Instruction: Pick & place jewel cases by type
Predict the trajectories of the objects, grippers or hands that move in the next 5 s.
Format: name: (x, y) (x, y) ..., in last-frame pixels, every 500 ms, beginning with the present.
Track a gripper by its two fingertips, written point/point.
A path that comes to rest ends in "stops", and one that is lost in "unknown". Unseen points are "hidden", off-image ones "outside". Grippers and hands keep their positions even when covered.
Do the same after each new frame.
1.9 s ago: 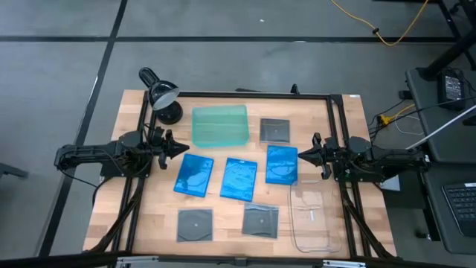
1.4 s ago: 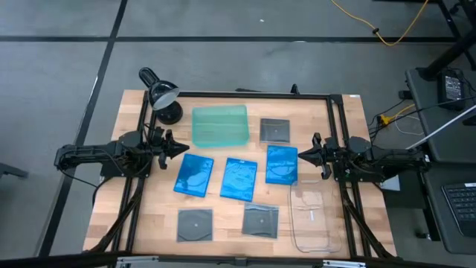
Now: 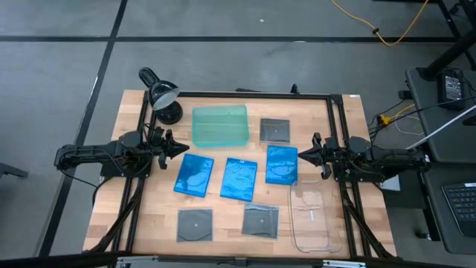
robot's left gripper: (190, 148)/(190, 148) (190, 150)/(190, 150) (186, 129)/(186, 129) (184, 125)/(184, 125) (186, 129)/(186, 129) (182, 129)/(182, 129) (208, 153)/(208, 153) (212, 164)/(212, 164) (213, 166)/(214, 168) (219, 172)/(223, 177) (221, 178)/(226, 183)
robot's right gripper: (298, 155)/(298, 154) (299, 154)/(299, 153) (301, 147)/(300, 147) (300, 146)/(300, 145) (300, 149)/(300, 148) (297, 143)/(297, 142) (266, 163)/(266, 163) (262, 176)/(262, 176) (261, 181)/(261, 181) (259, 179)/(259, 179) (259, 177)/(259, 177)

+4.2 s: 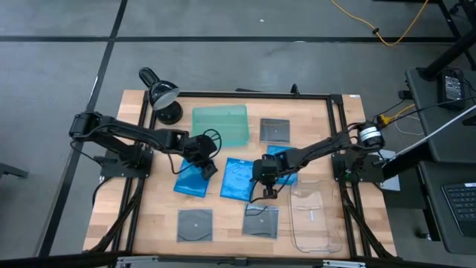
blue disc case: (239, 179) (239, 179) (239, 179) (241, 179) (242, 179) (242, 179) (239, 175) (234, 165) (230, 141) (226, 123) (225, 123)
robot's left gripper: (216, 168)/(218, 172) (219, 174)/(223, 180) (224, 180)/(229, 184) (227, 179)/(232, 183) (228, 178)/(233, 183) (234, 177)/(238, 181) (234, 180)/(234, 180) (230, 167)/(230, 167) (223, 141)/(223, 141) (218, 122)/(218, 122) (216, 118)/(217, 118)
robot's right gripper: (260, 182)/(260, 182) (259, 178)/(259, 178) (259, 177)/(259, 177) (259, 179)/(259, 179) (259, 181)/(259, 181) (256, 181)/(256, 181) (257, 179)/(257, 179) (266, 153)/(266, 153) (269, 138)/(269, 138) (264, 136)/(264, 136) (263, 135)/(263, 135)

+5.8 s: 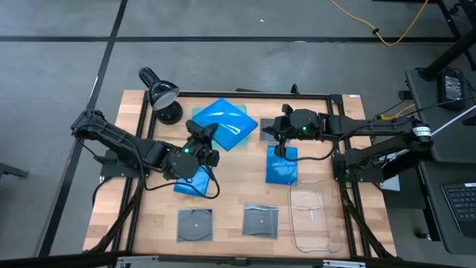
blue disc case: (224, 124) (226, 124) (227, 128) (229, 141) (229, 144) (225, 135) (221, 122) (217, 115) (215, 119) (214, 126) (214, 128)
robot's left gripper: (218, 124)/(218, 124) (219, 125)/(219, 125) (221, 132)/(221, 132) (223, 148)/(223, 149) (222, 148)/(222, 148) (221, 140)/(221, 140) (213, 119)/(213, 120) (214, 118)/(214, 119) (210, 116)/(210, 117) (211, 127)/(211, 127) (210, 131)/(210, 131)
robot's right gripper: (263, 130)/(263, 130) (262, 132)/(262, 131) (263, 133)/(263, 132) (262, 133)/(262, 133) (262, 138)/(262, 138) (264, 139)/(264, 139) (266, 141)/(266, 141) (268, 139)/(268, 138) stops

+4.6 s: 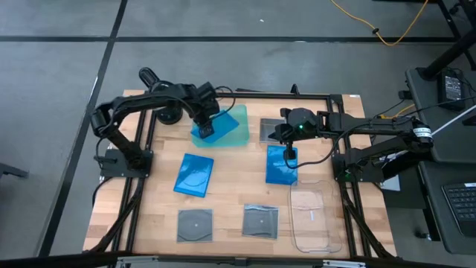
robot's left gripper: (211, 128)/(211, 128) (210, 130)/(210, 130) (213, 130)/(213, 131) (212, 124)/(211, 128) (213, 112)/(213, 120) (230, 96)/(231, 104) (237, 103)/(239, 112) (206, 113)/(207, 114) (176, 137)/(176, 137) (171, 163)/(171, 163) (169, 168)/(169, 168)
robot's right gripper: (269, 137)/(269, 137) (269, 137)/(269, 137) (270, 139)/(270, 138) (270, 137)/(270, 136) (270, 137)/(270, 136) (270, 137)/(270, 136) (270, 137)/(270, 136) (266, 138)/(266, 138) (259, 143)/(259, 142) (244, 155)/(244, 155) (242, 169)/(242, 169)

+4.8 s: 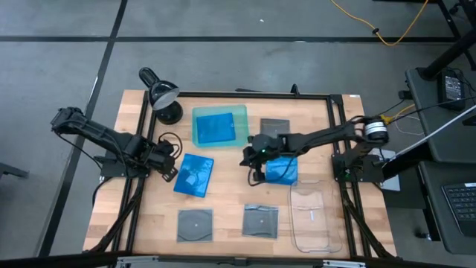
blue disc case: (194, 175) (194, 175) (194, 175) (203, 177) (215, 179) (220, 180) (221, 181) (222, 182) (222, 182) (227, 179) (233, 176)
robot's left gripper: (168, 166)/(168, 166) (173, 172)/(173, 172) (176, 172)/(176, 172) (188, 174)/(189, 174) (203, 173)/(203, 173) (202, 180)/(202, 180) (201, 189)/(201, 189) (213, 185)/(213, 185) (200, 184)/(200, 184) (201, 195)/(201, 195) (214, 189)/(214, 189)
robot's right gripper: (241, 165)/(241, 165) (242, 171)/(242, 171) (243, 172)/(243, 172) (244, 172)/(244, 172) (246, 173)/(246, 173) (251, 178)/(251, 178) stops

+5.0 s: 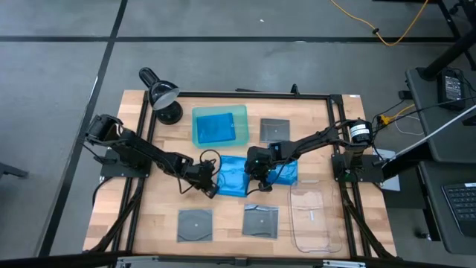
robot's left gripper: (214, 189)/(214, 189) (215, 182)/(215, 182) (215, 175)/(217, 177) (217, 174)/(223, 177) (221, 175)/(226, 178) (222, 173)/(228, 176) (222, 173)/(227, 176) (223, 171)/(228, 174) (230, 171)/(235, 174) (228, 167)/(231, 169) (227, 169)/(228, 170)

